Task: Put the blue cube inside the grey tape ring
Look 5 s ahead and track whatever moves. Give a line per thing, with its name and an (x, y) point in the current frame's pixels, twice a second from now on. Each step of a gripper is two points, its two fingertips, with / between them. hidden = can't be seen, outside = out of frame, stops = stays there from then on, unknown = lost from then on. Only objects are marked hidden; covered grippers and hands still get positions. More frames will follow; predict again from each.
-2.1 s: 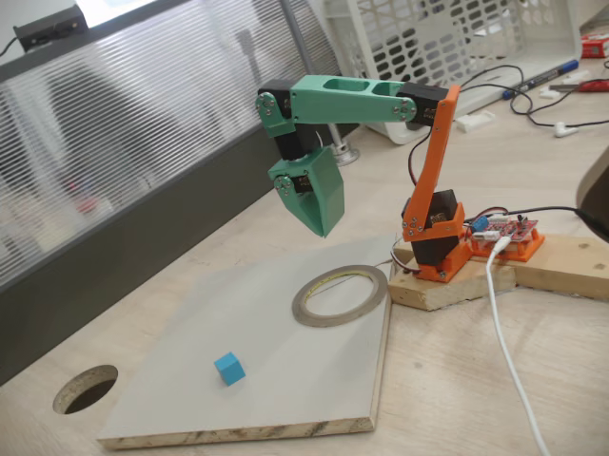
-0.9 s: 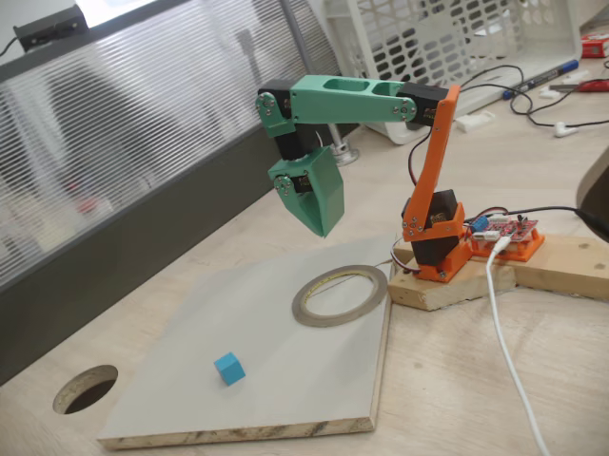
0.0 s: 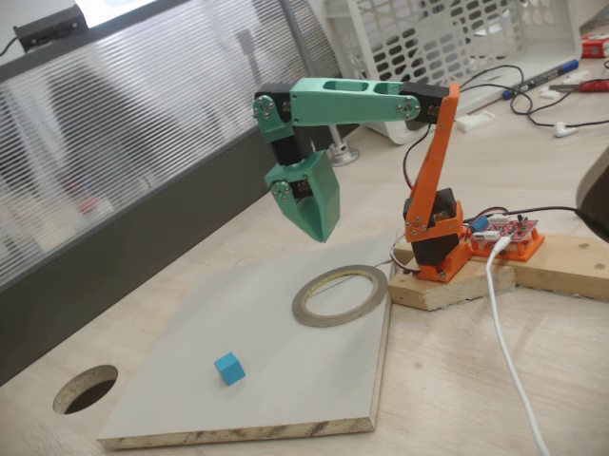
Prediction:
blue cube: (229, 369) (229, 369) (229, 369) (229, 369) (229, 369) (229, 369) (229, 369) (229, 369) (228, 369) (233, 367) (247, 355)
gripper: (336, 253)/(337, 252) (351, 278)/(351, 277) (318, 309)/(318, 308) (243, 341)/(243, 340) (261, 350)/(261, 349) (263, 354)/(264, 328) (256, 343)/(260, 292) (238, 376)/(250, 322) (240, 380)/(251, 327) (253, 395)/(255, 380) (253, 394)/(254, 384)

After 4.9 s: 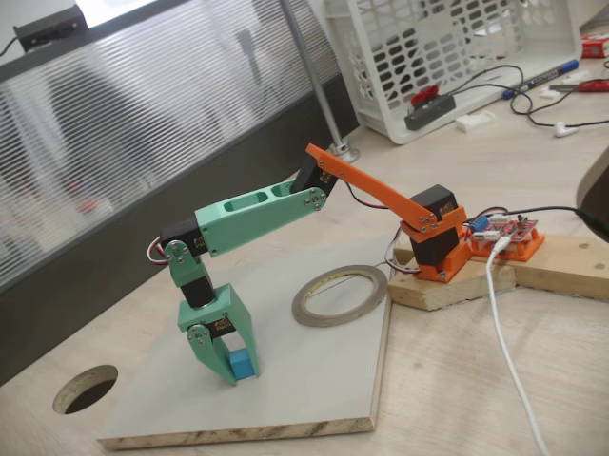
blue cube: (242, 364) (269, 319) (271, 279) (310, 260) (332, 268) (337, 279) (337, 280) (332, 286) stops
gripper: (252, 395)/(254, 385) (271, 340)/(272, 332) (283, 304)/(288, 296) (305, 276)/(312, 269) (344, 297)/(350, 290) (342, 304)/(347, 297) (341, 305)/(347, 297) (342, 305)/(357, 283) (346, 291)/(362, 267) (328, 243)/(346, 222) (326, 242)/(332, 235)

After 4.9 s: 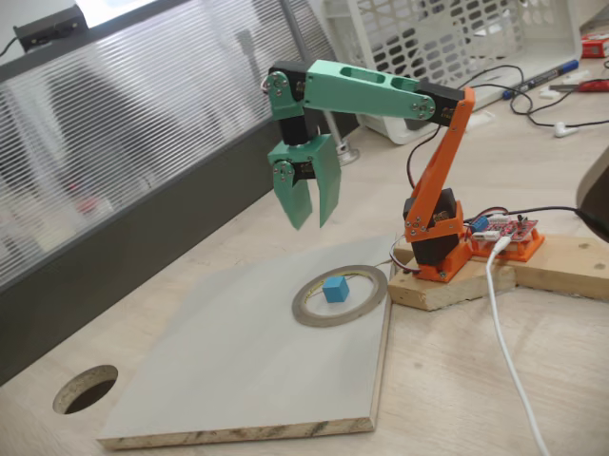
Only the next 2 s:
gripper: (326, 242)/(339, 228) (326, 240)/(326, 239) (354, 245)/(355, 244) (345, 253)/(346, 252) (347, 254)/(348, 253)

